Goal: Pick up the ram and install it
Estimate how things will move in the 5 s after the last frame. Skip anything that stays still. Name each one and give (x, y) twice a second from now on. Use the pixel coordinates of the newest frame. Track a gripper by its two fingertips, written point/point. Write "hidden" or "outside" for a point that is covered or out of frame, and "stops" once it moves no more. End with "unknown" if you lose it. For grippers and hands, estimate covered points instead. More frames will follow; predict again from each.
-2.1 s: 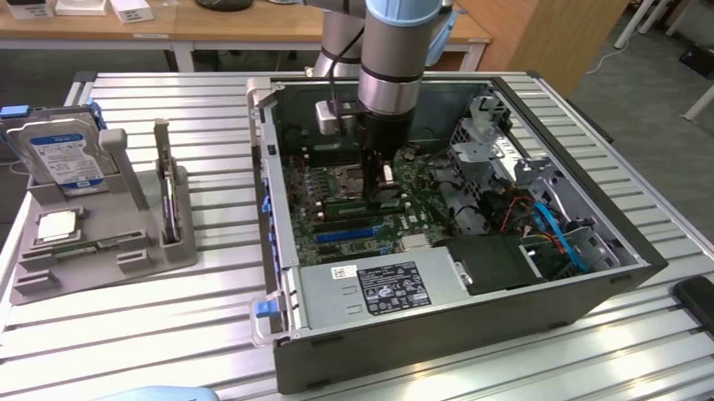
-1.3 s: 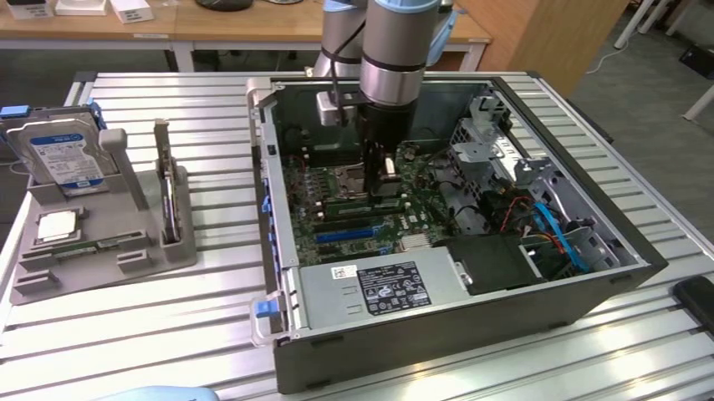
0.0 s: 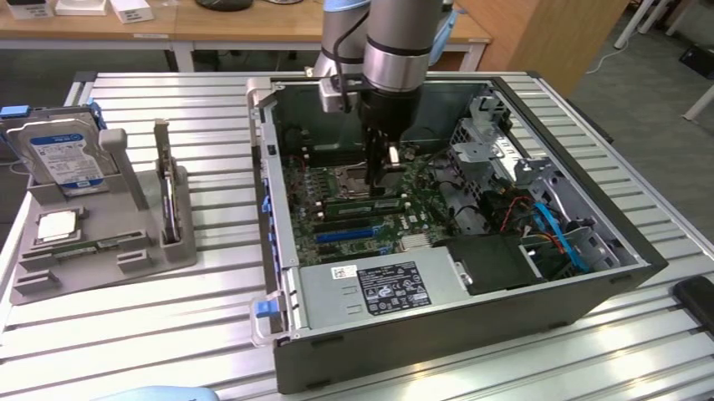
gripper: (369, 184)/(372, 194) (370, 183)/(374, 193) (372, 181)/(376, 191) (375, 179)/(379, 189) (378, 176)/(382, 186) (381, 174)/(385, 184) (382, 170)/(386, 180) stops

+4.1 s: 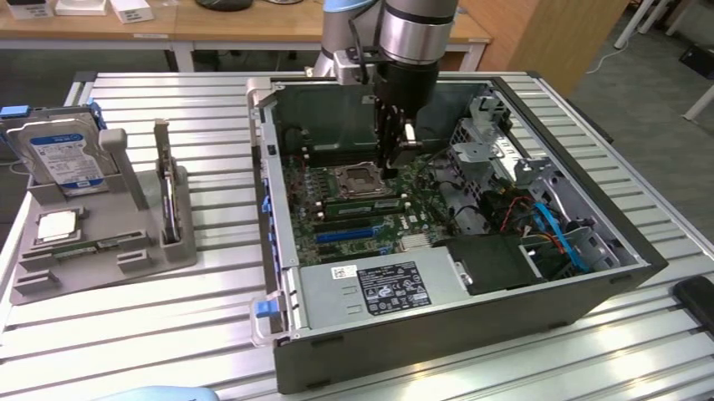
gripper: (381, 167)/(385, 177) (379, 167)/(383, 177) (379, 167)/(383, 177) (379, 167)/(383, 177) (380, 170)/(381, 174) (381, 172)/(381, 172) (385, 172)/(385, 172) (395, 171)/(395, 171) (398, 173)/(398, 173) (398, 177)/(398, 177) (398, 181)/(398, 181)

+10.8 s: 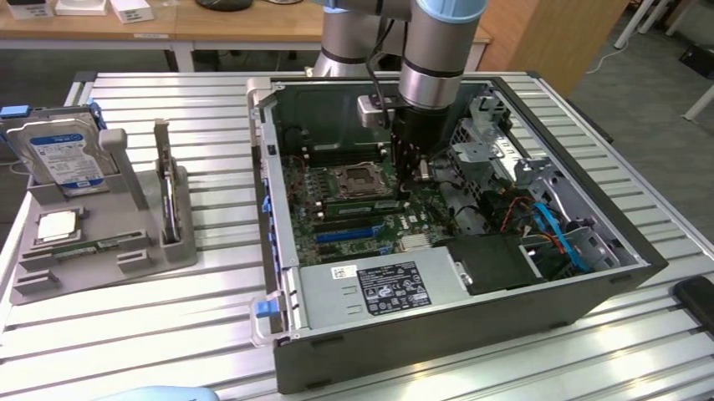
gripper: (397, 198)/(397, 198) (397, 194)/(397, 195) (397, 192)/(397, 192) (393, 191)/(393, 191) (384, 192)/(384, 192) (376, 193)/(376, 193) (368, 194)/(368, 194) (359, 195)/(359, 195) (351, 196)/(351, 196) (344, 196)/(344, 197) (340, 197)/(340, 197)

